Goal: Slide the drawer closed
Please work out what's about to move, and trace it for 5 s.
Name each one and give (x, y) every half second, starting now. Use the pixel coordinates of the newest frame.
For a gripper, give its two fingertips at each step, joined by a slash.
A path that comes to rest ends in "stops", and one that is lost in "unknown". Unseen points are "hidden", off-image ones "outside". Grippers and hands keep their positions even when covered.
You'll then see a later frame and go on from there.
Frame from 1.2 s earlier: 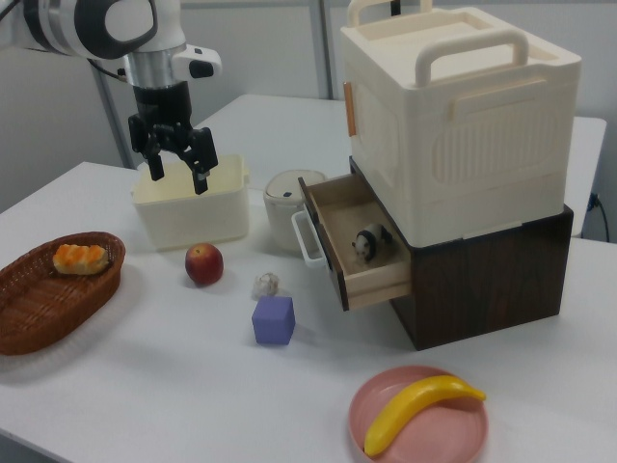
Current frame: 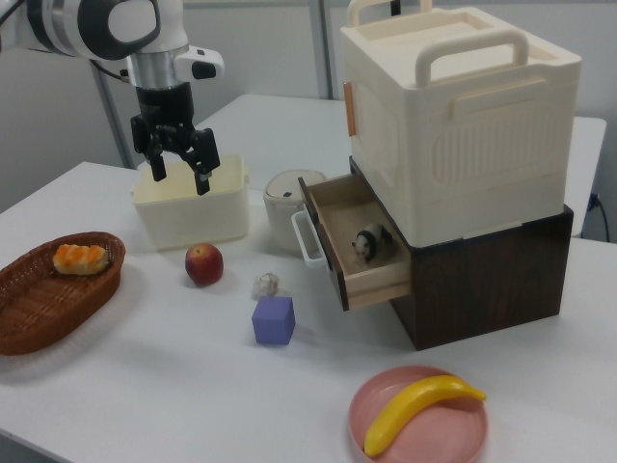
wooden drawer with white handle: (378, 239) (378, 239) (378, 239) (378, 239) (378, 239) (378, 239) (379, 239) (390, 237) (407, 234) (421, 232) (427, 231)
gripper: (202, 192)/(162, 181) (194, 195)/(173, 189) (187, 195)/(185, 194) (201, 206)/(200, 205) (248, 227)/(247, 226) (276, 235)/(275, 233) (288, 241)/(287, 240) (305, 241)/(304, 239) (327, 242)/(326, 241) (338, 246)/(338, 245) (354, 242)/(353, 240)

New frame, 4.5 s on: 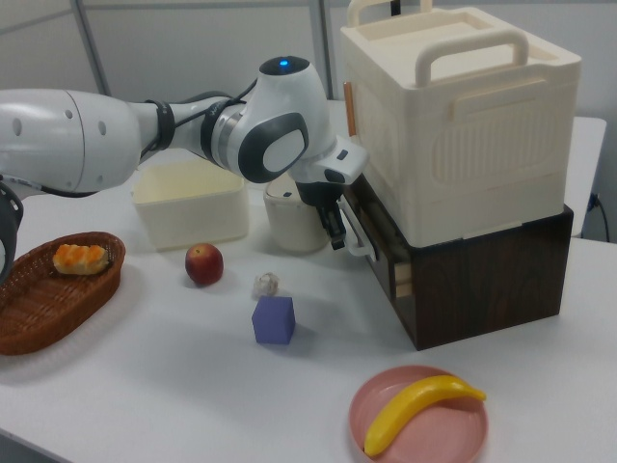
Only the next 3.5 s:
wooden drawer with white handle: (422, 231) (427, 231) (433, 230) (438, 229) stops
gripper: (339, 247)/(338, 246) (355, 241)/(354, 240) (359, 240)/(359, 238) (319, 228)/(318, 227) (272, 203)/(270, 202) (218, 174)/(212, 172) (218, 176)/(195, 168) (216, 175)/(175, 164)

